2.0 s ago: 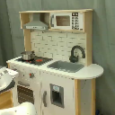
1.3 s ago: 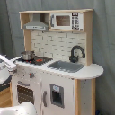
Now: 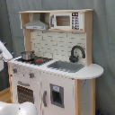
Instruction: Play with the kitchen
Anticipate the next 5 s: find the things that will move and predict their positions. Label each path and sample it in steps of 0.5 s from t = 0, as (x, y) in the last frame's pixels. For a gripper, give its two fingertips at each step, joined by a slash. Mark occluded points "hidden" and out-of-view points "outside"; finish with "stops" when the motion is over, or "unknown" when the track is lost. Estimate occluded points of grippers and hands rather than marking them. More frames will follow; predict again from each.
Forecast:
gripper: (6, 44)/(12, 51) (7, 40)/(12, 48) (9, 39)/(12, 47) (10, 38)/(12, 47) (11, 38)/(12, 47) (12, 39)/(11, 48) (14, 40)/(12, 49) (17, 43)/(14, 51) (20, 45)/(16, 53) (23, 48)/(18, 55) (25, 51)/(20, 57)

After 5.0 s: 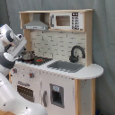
small silver pot: (28, 56) (28, 56) (28, 56) (28, 56) (28, 56) (30, 54) (32, 52) (37, 52) (42, 52) (43, 54) (45, 55)
gripper: (25, 51)/(20, 57) (26, 52)/(20, 58) (26, 54)/(20, 59) (25, 58)/(22, 60) (23, 59)/(23, 59) (24, 57)/(24, 57) (26, 55)/(26, 55) (31, 55)/(31, 55) (36, 55)/(36, 55) (37, 56)/(37, 56) (38, 58)/(38, 58)

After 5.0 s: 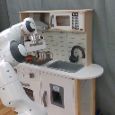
small silver pot: (45, 55) (47, 57) (49, 58) (52, 57) (55, 57) (60, 61) (62, 63) (63, 65) (63, 66) stops
gripper: (38, 58)/(38, 58) (40, 60)/(40, 60) (43, 61)/(43, 61) (46, 62)/(46, 62) (49, 60)/(49, 60) (54, 65)/(54, 65) (58, 68)/(58, 68) (58, 67)/(55, 69) (63, 64)/(55, 69) (56, 66)/(49, 70) (54, 62)/(46, 66)

